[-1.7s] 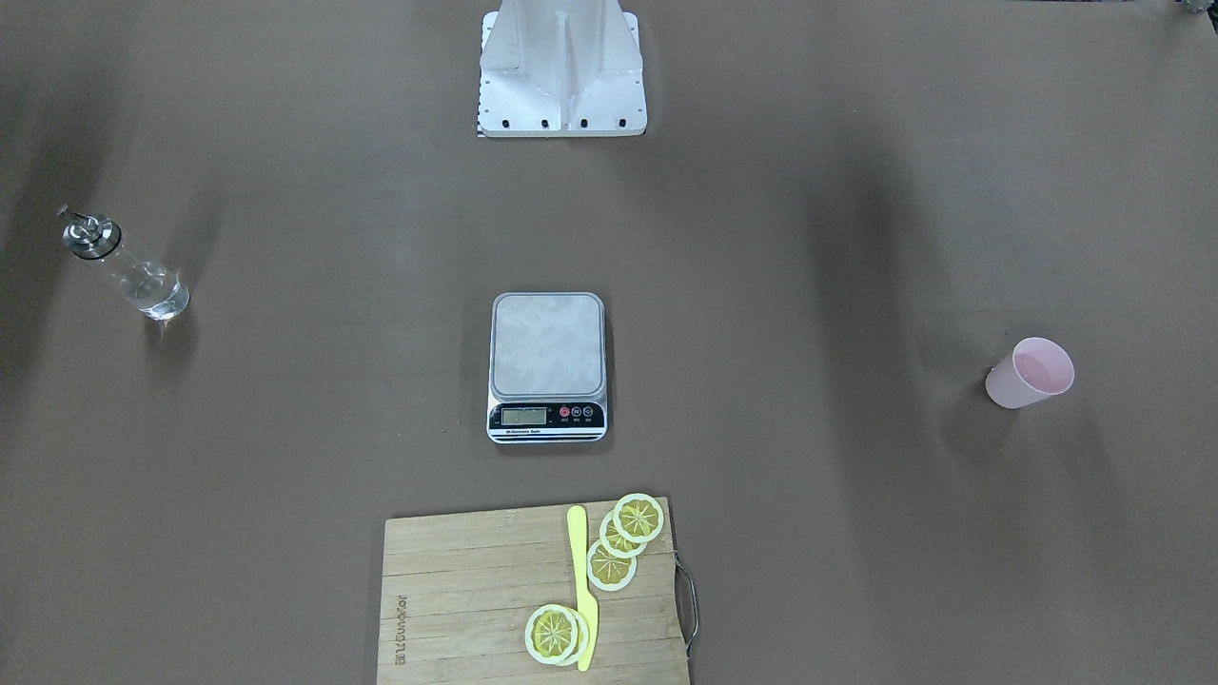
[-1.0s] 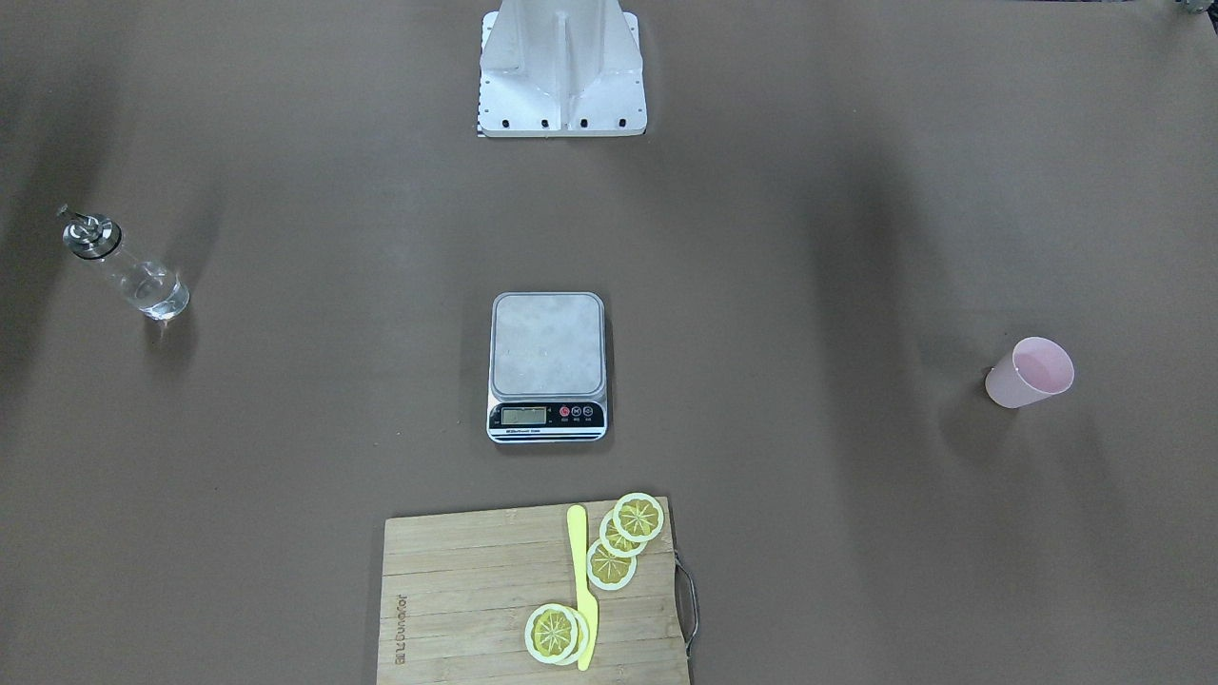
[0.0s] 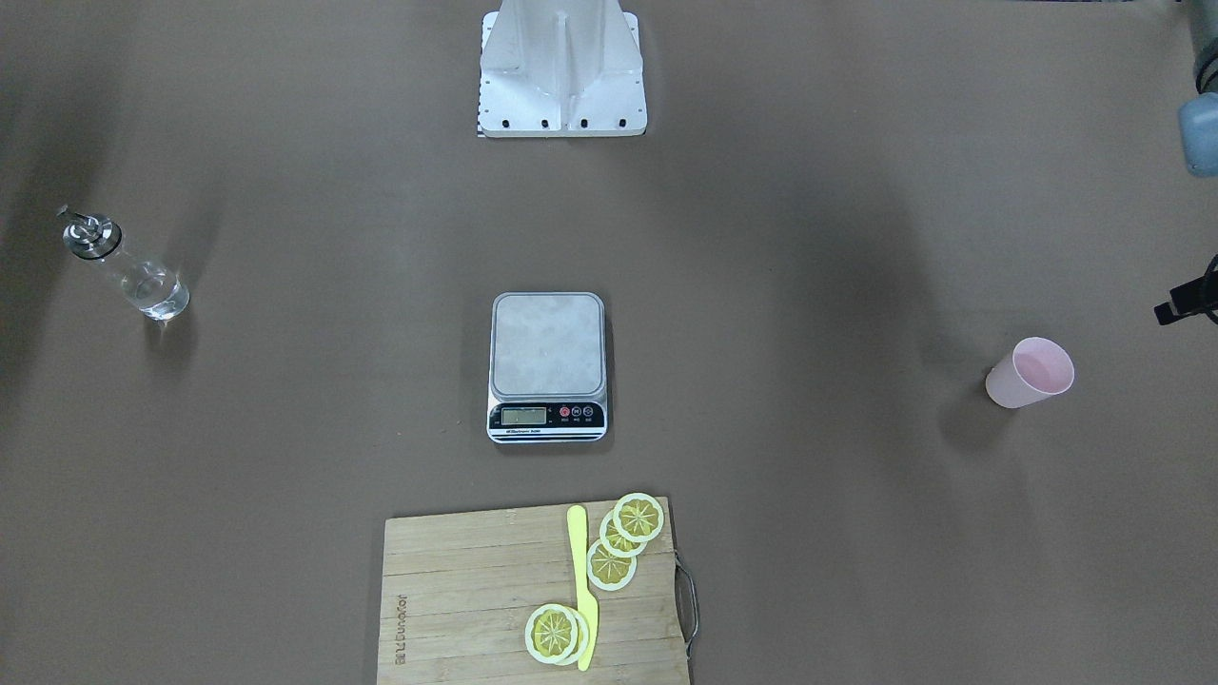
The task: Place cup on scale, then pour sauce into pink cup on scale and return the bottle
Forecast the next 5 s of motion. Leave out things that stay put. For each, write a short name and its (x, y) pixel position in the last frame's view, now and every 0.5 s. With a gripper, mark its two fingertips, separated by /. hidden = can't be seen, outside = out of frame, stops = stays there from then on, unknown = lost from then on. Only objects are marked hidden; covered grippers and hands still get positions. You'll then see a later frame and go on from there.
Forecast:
pink plastic cup: (1030, 373) (1030, 373) (1030, 373) (1030, 373) (1030, 373) (1028, 372) (1022, 371) (944, 350) (861, 327) (779, 305) (703, 307)
robot's left gripper: outside/(1160, 317) (1149, 343)/(1085, 349) (1105, 355)/(1052, 360) (1075, 359)/(1052, 361) (1070, 359)/(1051, 361) (1063, 363)/(1053, 364) (1056, 363)/(1054, 363) (1040, 342)/(1038, 342) (951, 313)/(949, 314) (817, 292)/(814, 293) (731, 280)/(729, 280)

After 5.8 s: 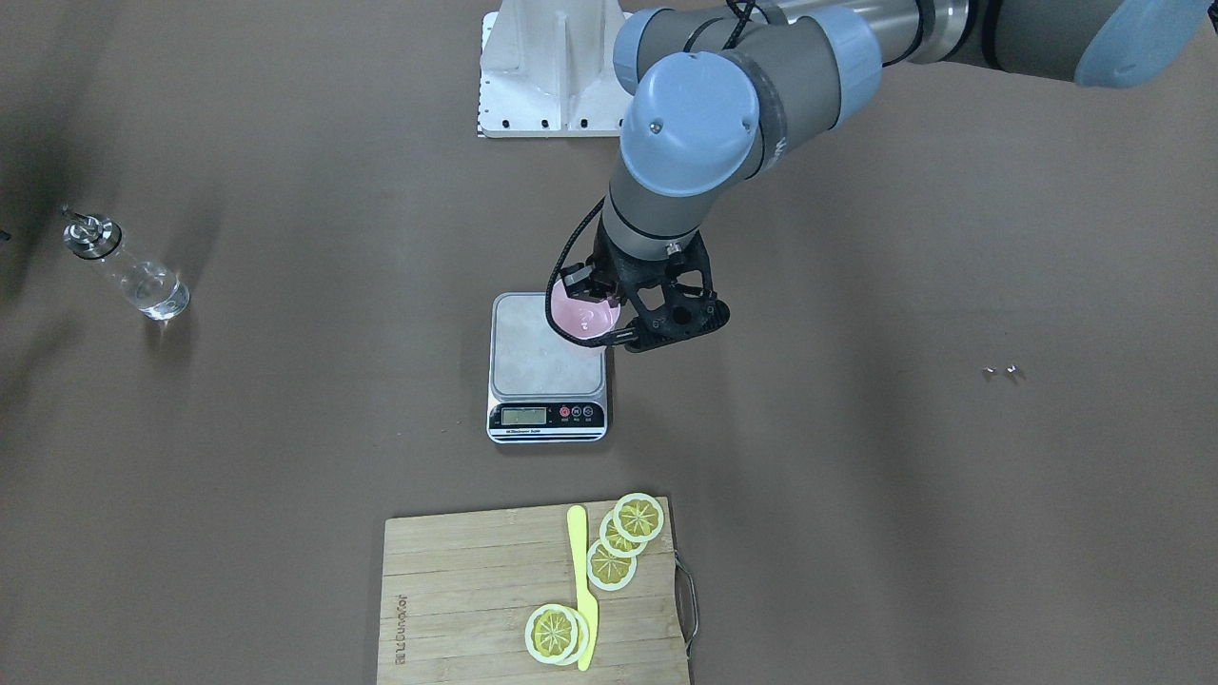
pink plastic cup: (584, 314) (566, 317) (547, 321) (533, 324) stops
robot's left gripper: (614, 297)/(612, 297) (582, 302)/(580, 302) (567, 307)/(565, 308) (559, 307)/(557, 308) (561, 306)/(552, 309) (584, 294)/(529, 309) (669, 275)/(597, 289) (820, 263)/(744, 267) (949, 262)/(869, 261) (1081, 262)/(1000, 261) (1215, 268)/(1131, 264)
robot's right gripper: (15, 241)/outside (57, 255)/(9, 316) (90, 239)/(48, 299) (103, 227)/(66, 288) (118, 229)/(80, 289) (132, 231)/(95, 291) (139, 229)/(103, 288) (151, 230)/(115, 288) (160, 231)/(125, 288) (162, 240)/(132, 289) (167, 244)/(136, 294)

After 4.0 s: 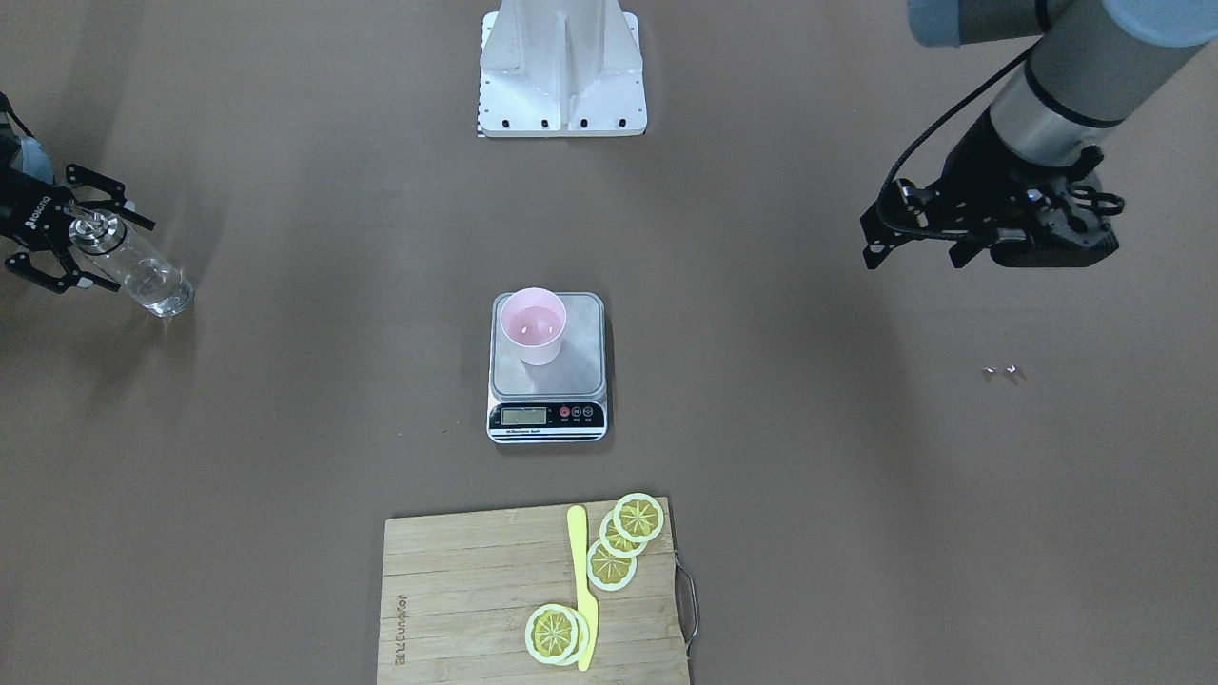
clear glass bottle with metal spout: (135, 266) (136, 267) (138, 268) (140, 272) (144, 285) (148, 299) (171, 310) (201, 320) (260, 296) (291, 286) (310, 285)
robot's left gripper: (948, 262)/(868, 262) (1080, 262)/(999, 261) (1214, 268)/(1130, 264) outside outside outside outside outside outside outside outside
robot's right gripper: (160, 231)/(125, 288) (162, 240)/(132, 289) (167, 244)/(136, 294) (169, 251)/(139, 298) (167, 256)/(141, 297) (181, 277)/(152, 320) (185, 309)/(147, 355) (236, 319)/(192, 364) (306, 297)/(258, 337) (338, 287)/(294, 321) (342, 292)/(298, 324)

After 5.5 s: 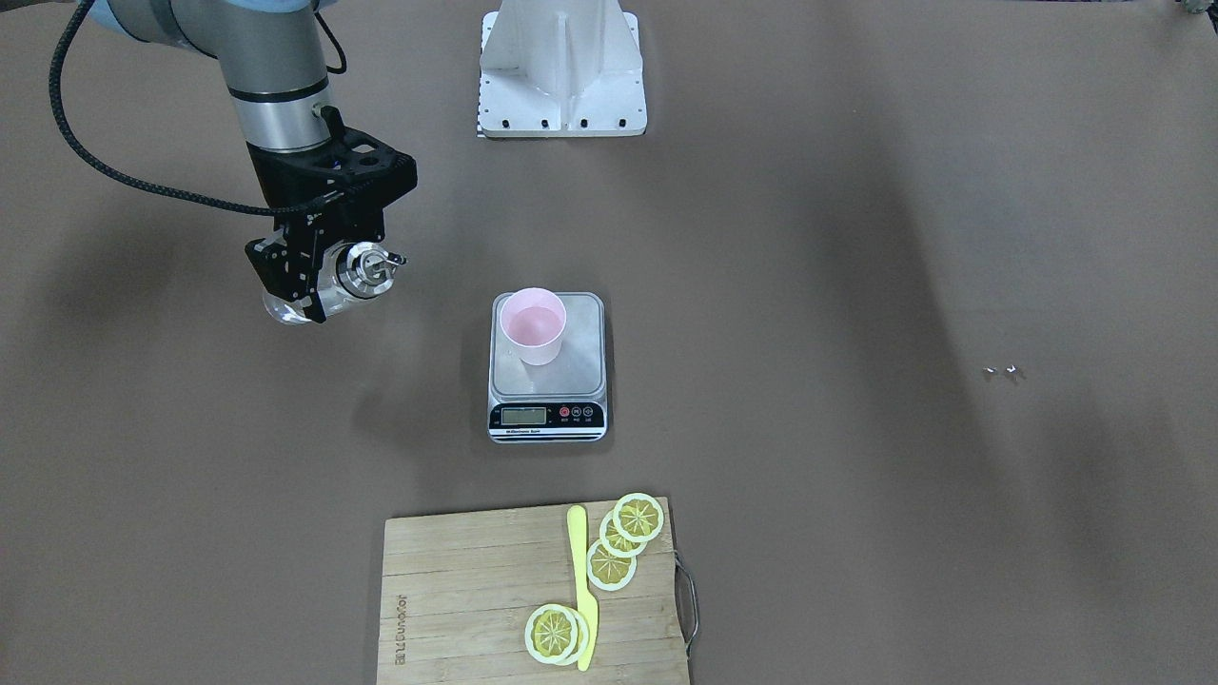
clear glass bottle with metal spout: (329, 284) (341, 288) (353, 295) (370, 318) (386, 314) (398, 300) (398, 291) (398, 283) (391, 293) (384, 307) (384, 311)
robot's right gripper: (361, 293)/(318, 323) (373, 295)/(331, 324) (382, 304)/(344, 332) (398, 330)/(361, 358) (409, 327)/(376, 353) (424, 310)/(398, 333) (427, 298)/(405, 320) (415, 294)/(394, 316) (404, 301)/(379, 323) (392, 319)/(365, 341) (399, 332)/(374, 355)

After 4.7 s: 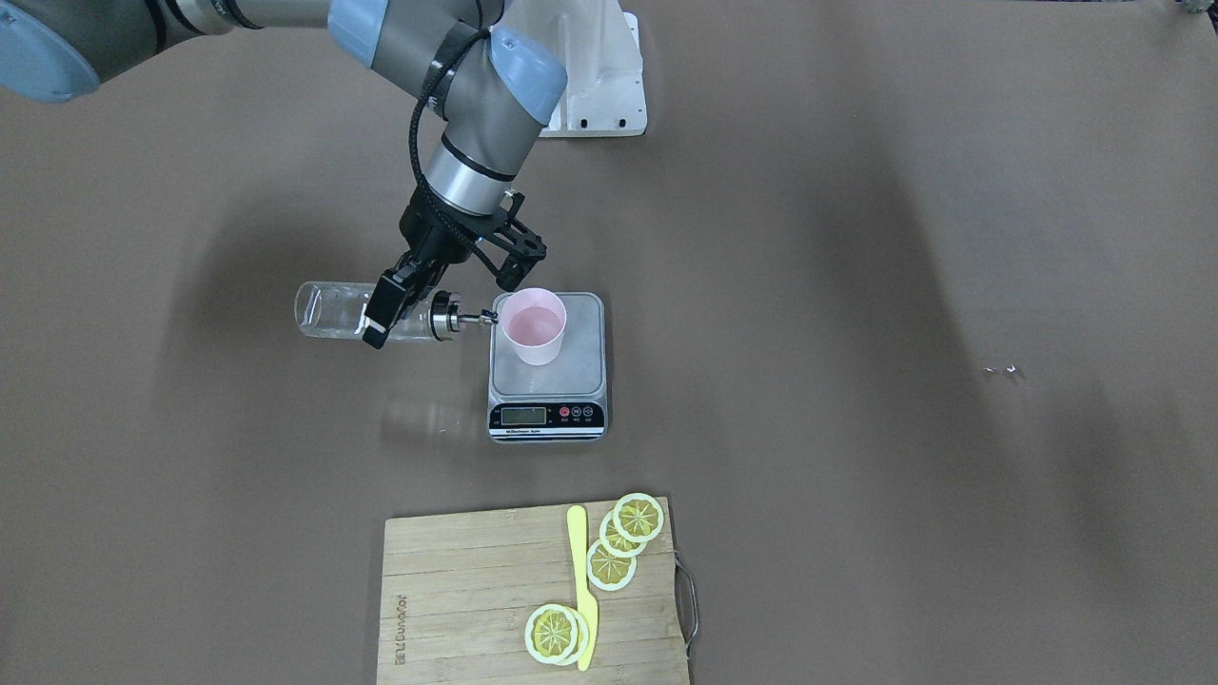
clear glass bottle with metal spout: (381, 312) (386, 311) (392, 305) (397, 289) (401, 281) (405, 283) (405, 282) (401, 278) (397, 275) (376, 290) (350, 313)
robot's right gripper: (396, 326)/(370, 349) (401, 330)/(377, 353) (407, 319)/(386, 341) (412, 304)/(394, 325) (407, 292)/(391, 313) (409, 294)/(394, 316) (411, 296)/(396, 318) (409, 294)/(395, 317) (408, 289)/(388, 309) (419, 298)/(393, 317) (393, 318)/(356, 342)

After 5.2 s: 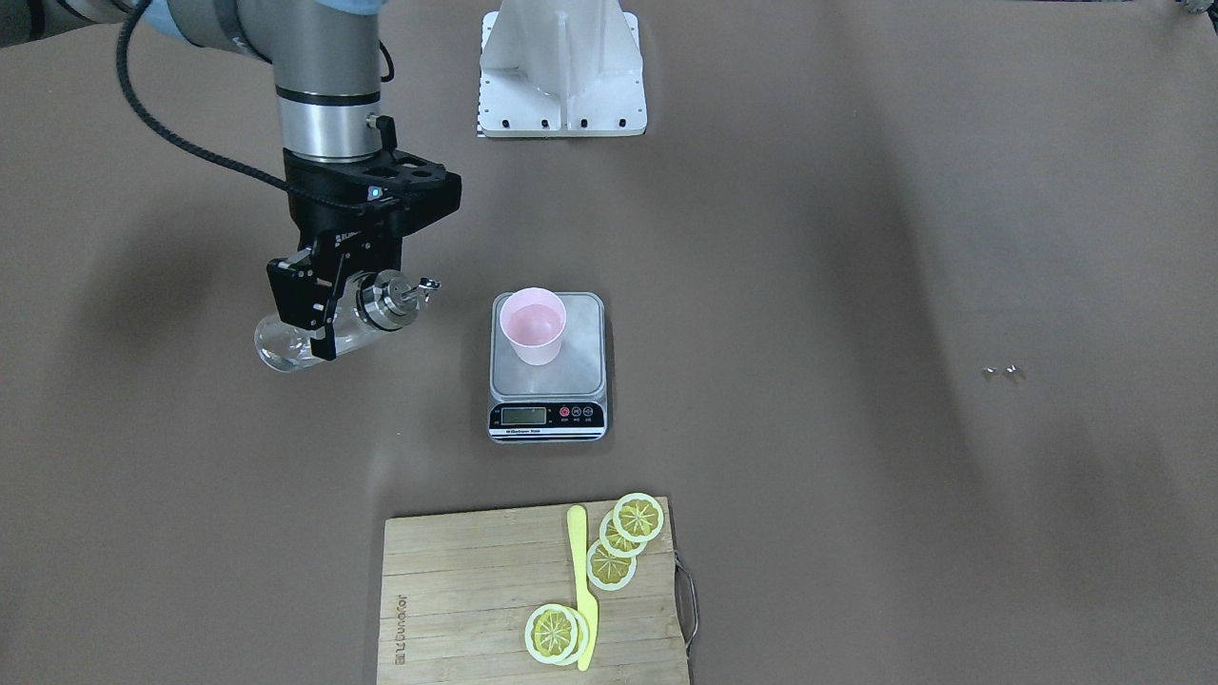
clear glass bottle with metal spout: (337, 323) (240, 361) (159, 388) (106, 392) (61, 394) (65, 382) (69, 369) (73, 366) (79, 367) (86, 366) (91, 366)
robot's right gripper: (368, 333)/(325, 361) (294, 355)/(239, 392) (181, 412)/(123, 456) (118, 417)/(59, 462) (105, 383)/(51, 429) (105, 355)/(57, 402) (101, 352)/(57, 398) (103, 355)/(60, 399) (110, 356)/(69, 398) (119, 358)/(80, 399) (123, 357)/(84, 398)

